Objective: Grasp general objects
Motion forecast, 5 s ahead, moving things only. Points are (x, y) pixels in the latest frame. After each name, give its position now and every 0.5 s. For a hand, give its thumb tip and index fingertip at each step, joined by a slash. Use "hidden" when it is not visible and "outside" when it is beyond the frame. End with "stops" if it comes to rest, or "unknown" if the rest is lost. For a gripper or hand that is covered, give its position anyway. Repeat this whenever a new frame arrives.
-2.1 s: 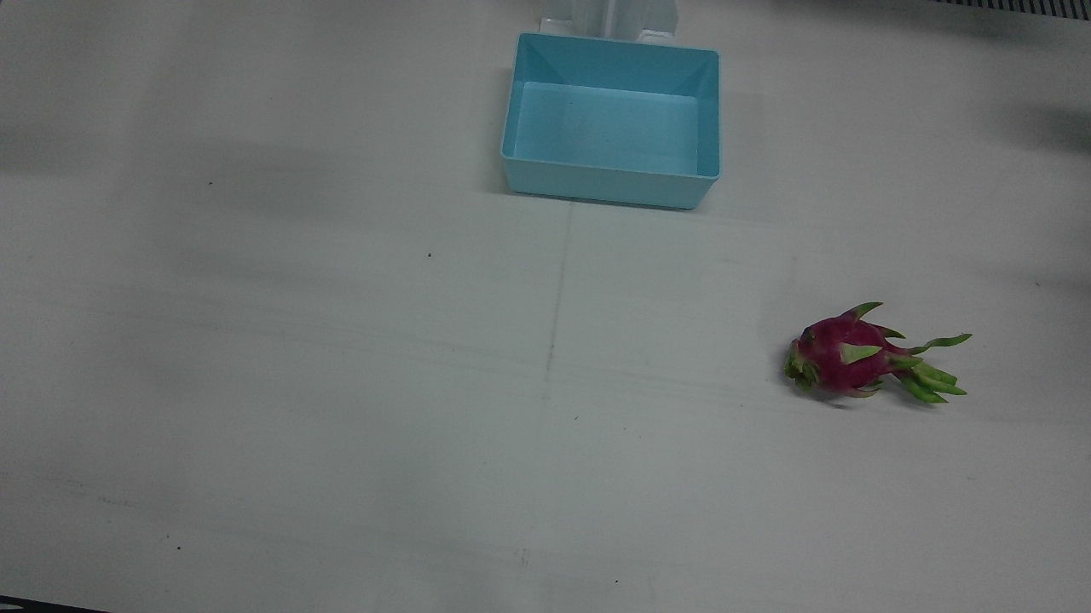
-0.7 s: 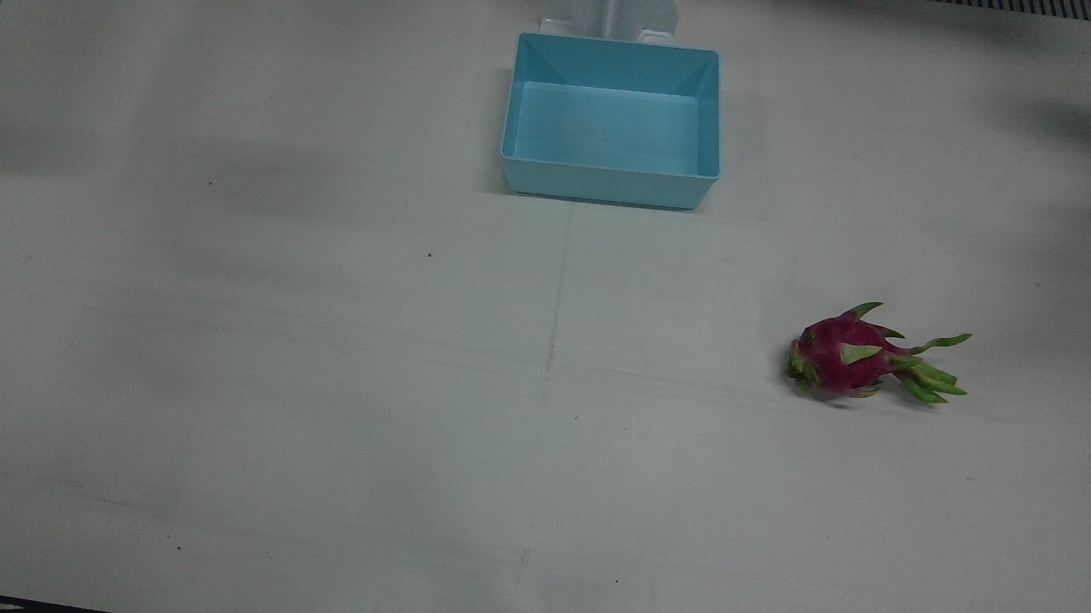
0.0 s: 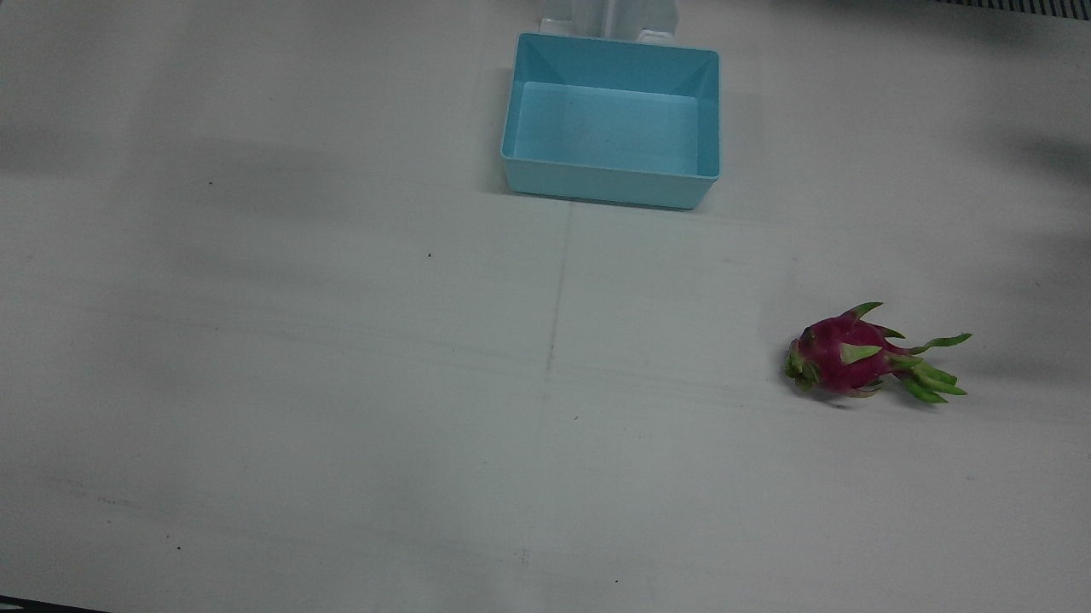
white five-fingered robot hand: outside outside (975, 198)/(972, 341) (937, 216)/(936, 344) (913, 231)/(907, 341) (892, 245)/(879, 339) (871, 255)/(859, 353) (858, 260)/(854, 380) (854, 266)/(854, 389) (848, 271)/(847, 395) (839, 275)/(834, 397)

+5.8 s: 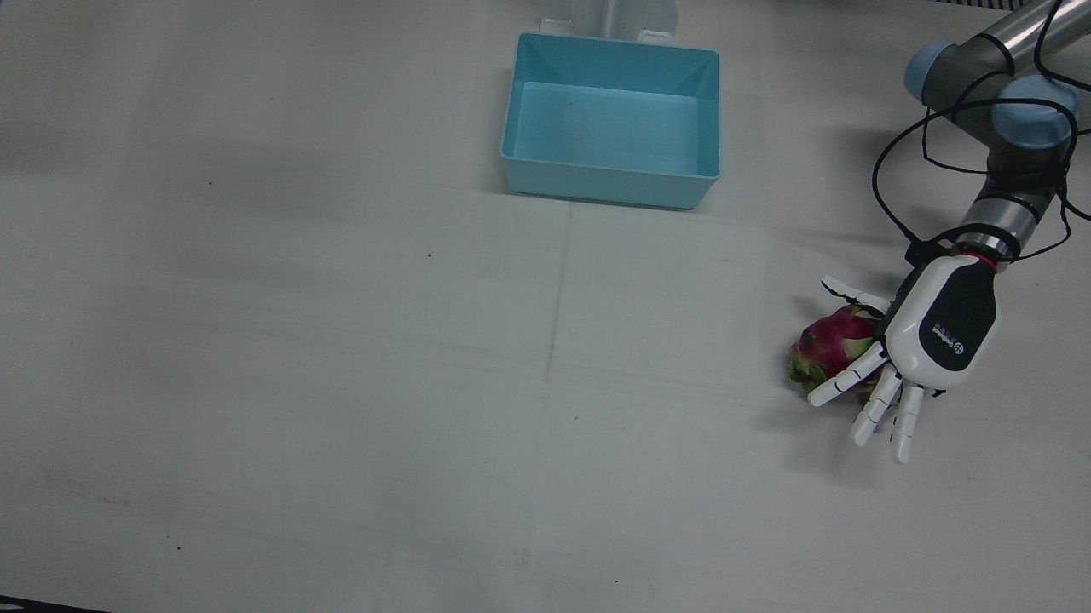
pink dragon fruit: (857, 349) (858, 348) (859, 347) (859, 346) (859, 343) (860, 341) (862, 340) (857, 331) (825, 287) (793, 243) (759, 198)
white five-fingered robot hand: (825, 281)/(813, 400) (827, 280)/(812, 395) (829, 280)/(811, 390) (832, 279)/(810, 385) (830, 281)/(817, 383) (830, 291)/(825, 379) (829, 303)/(833, 375) (823, 304)/(832, 363) (793, 257)/(797, 321) (764, 209)/(762, 279) (732, 160)/(724, 235)

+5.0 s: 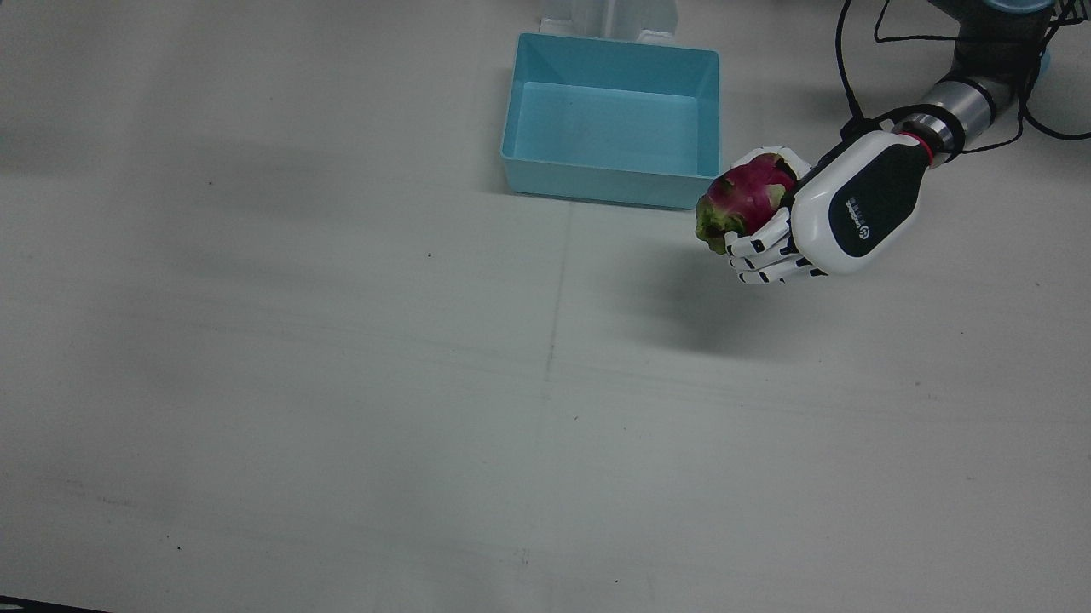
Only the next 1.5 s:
pink dragon fruit: (764, 203) (714, 150) (665, 97) (620, 49)
white five-fingered robot hand: (736, 165)/(730, 240) (692, 112)/(669, 180) (647, 59)/(609, 120) (607, 12)/(556, 66)

